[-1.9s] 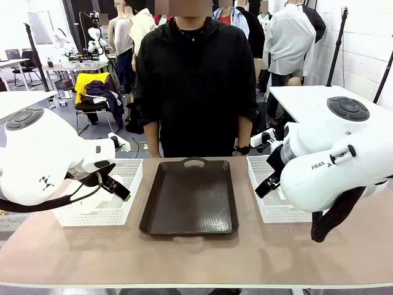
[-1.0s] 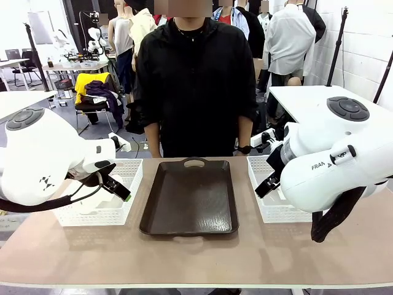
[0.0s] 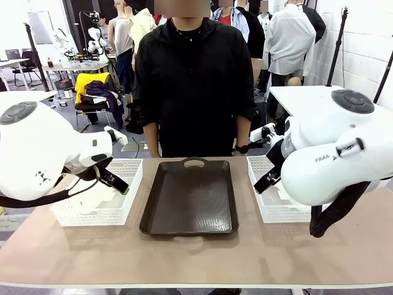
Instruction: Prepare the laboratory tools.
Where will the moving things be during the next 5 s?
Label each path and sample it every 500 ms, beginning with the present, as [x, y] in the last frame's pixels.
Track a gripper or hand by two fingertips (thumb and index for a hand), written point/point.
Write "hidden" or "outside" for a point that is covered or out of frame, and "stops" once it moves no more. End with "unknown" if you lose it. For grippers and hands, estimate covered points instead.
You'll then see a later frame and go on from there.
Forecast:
hand on the left: [161, 165]/[157, 175] [160, 165]/[156, 175] [160, 164]/[156, 175] [160, 164]/[155, 175] [160, 164]/[156, 175] [160, 165]/[156, 175] [158, 164]/[153, 175] [155, 164]/[151, 175] [146, 163]/[142, 174] [147, 163]/[142, 173] [151, 164]/[146, 174]
hand on the right: [232, 163]/[235, 173] [232, 163]/[235, 173] [232, 163]/[236, 173] [232, 163]/[236, 173] [232, 163]/[236, 173] [232, 163]/[236, 173] [235, 153]/[247, 161] [238, 143]/[258, 149] [235, 142]/[257, 146] [236, 142]/[259, 147] [239, 142]/[262, 149]
robot's left gripper: [127, 192]/[107, 180] [117, 170]/[101, 167] [88, 155]/[83, 164] [69, 152]/[71, 168] [51, 155]/[54, 172] [56, 158]/[59, 175] stops
robot's right gripper: [279, 177]/[258, 191] [292, 159]/[271, 168] [321, 150]/[307, 145] [331, 154]/[323, 142] [335, 158]/[327, 145] [329, 157]/[321, 144] stops

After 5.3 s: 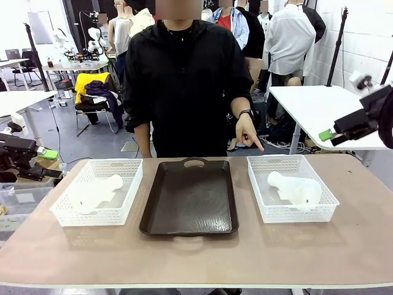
robot's right gripper: [332, 148]/[321, 140] [309, 127]/[293, 136] [299, 149]/[285, 164] [290, 159]/[276, 173] [289, 168]/[274, 180] [288, 173]/[273, 183] [287, 176]/[273, 186] [287, 177]/[272, 187] [284, 182]/[274, 189] [282, 183]/[275, 189] [281, 183]/[274, 188]

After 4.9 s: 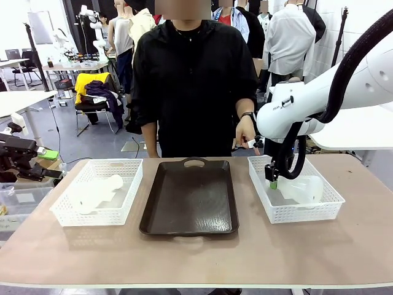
translucent plastic conical flask: [298, 187] [298, 187] [298, 187] [298, 187] [298, 187] [298, 187] [299, 184] [303, 169] [287, 150] [237, 157] [206, 168]
hand on the left: [160, 164]/[155, 175] [159, 164]/[155, 175] [158, 164]/[154, 174] [154, 162]/[149, 173] [149, 161]/[145, 172] [151, 161]/[147, 172] [154, 162]/[149, 173] [155, 162]/[151, 173] [157, 162]/[153, 173] stops
hand on the right: [240, 145]/[259, 155] [240, 145]/[259, 155] [231, 140]/[246, 148] [207, 138]/[215, 146] [189, 143]/[195, 156] [188, 143]/[194, 156] [191, 143]/[197, 157] [193, 143]/[199, 157] [196, 142]/[202, 157] [196, 142]/[202, 157] [193, 143]/[198, 156]
robot's right gripper: [282, 183]/[274, 188] [281, 184]/[274, 189] [281, 184]/[273, 189] [281, 184]/[273, 189] [281, 184]/[273, 189] [281, 184]/[273, 189] [281, 184]/[273, 189] [286, 167]/[277, 172] [272, 139]/[262, 146] [218, 152]/[210, 160] [190, 168]/[183, 175]

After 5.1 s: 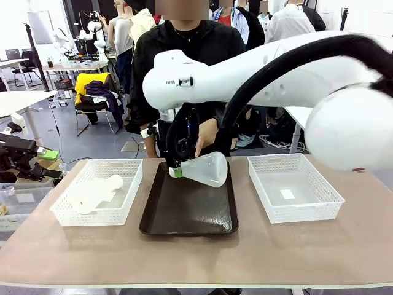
hand on the left: [159, 163]/[155, 174] [156, 162]/[152, 173] [152, 160]/[147, 171] [152, 160]/[147, 171] [157, 162]/[152, 173] [157, 162]/[153, 173] [157, 162]/[153, 173] [157, 162]/[152, 173] [149, 160]/[144, 171] [149, 160]/[145, 171] [152, 161]/[148, 172]
hand on the right: [192, 143]/[197, 156] [192, 123]/[200, 131] [193, 123]/[203, 127] [193, 123]/[203, 127] [196, 124]/[206, 128] [196, 124]/[206, 129] [197, 124]/[208, 130] [210, 118]/[206, 137] [210, 136]/[211, 148] [217, 153]/[220, 164] [223, 163]/[227, 173]

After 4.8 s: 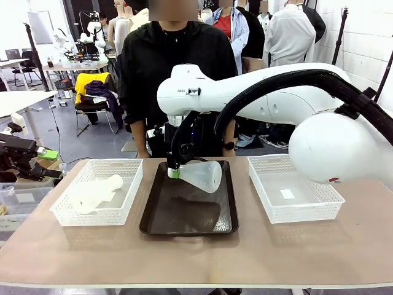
translucent plastic conical flask: [197, 175] [197, 175] [195, 162] [192, 142] [190, 151] [188, 152] [188, 155] [189, 160] stops
hand on the left: [151, 160]/[147, 171] [153, 161]/[149, 172] [155, 162]/[151, 173] [158, 162]/[153, 173] stops
hand on the right: [222, 163]/[226, 173] [224, 163]/[228, 173] [226, 163]/[230, 173] [228, 163]/[232, 173] stops
robot's right gripper: [183, 173]/[176, 178] [183, 173]/[176, 178] [180, 162]/[173, 167] [175, 133]/[171, 137] [171, 137]/[172, 142] [173, 135]/[176, 141] [174, 139]/[177, 147] [178, 144]/[181, 152] [180, 145]/[183, 152] [182, 145]/[185, 152] [183, 145]/[188, 154]

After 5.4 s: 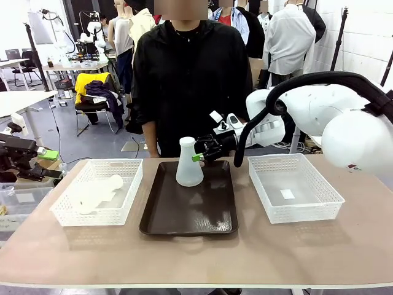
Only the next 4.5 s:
hand on the left: [161, 163]/[157, 174] [160, 163]/[156, 174] [160, 163]/[156, 174] [160, 163]/[155, 174] [147, 109]/[138, 119] [142, 144]/[125, 161] [139, 144]/[122, 158] [141, 144]/[123, 158] [143, 143]/[125, 158] [146, 143]/[127, 157]
hand on the right: [231, 163]/[235, 174] [230, 163]/[234, 174] [230, 163]/[234, 174] [229, 163]/[233, 174] [224, 162]/[228, 172] [222, 160]/[227, 170] [222, 159]/[226, 170] [224, 161]/[228, 171] [227, 162]/[231, 173] [229, 163]/[233, 173]
robot's left gripper: [57, 157]/[60, 174] [57, 157]/[60, 174] [57, 157]/[61, 174] [57, 157]/[61, 174] [57, 157]/[61, 174] [57, 157]/[60, 174] [57, 157]/[60, 174] [57, 157]/[60, 174] [57, 157]/[60, 174] [75, 145]/[69, 149]
robot's right gripper: [187, 148]/[192, 158] [188, 152]/[191, 162] [190, 150]/[193, 160] [189, 150]/[193, 160] [189, 150]/[193, 160] [214, 125]/[218, 136] [254, 109]/[255, 122] [279, 106]/[277, 119] stops

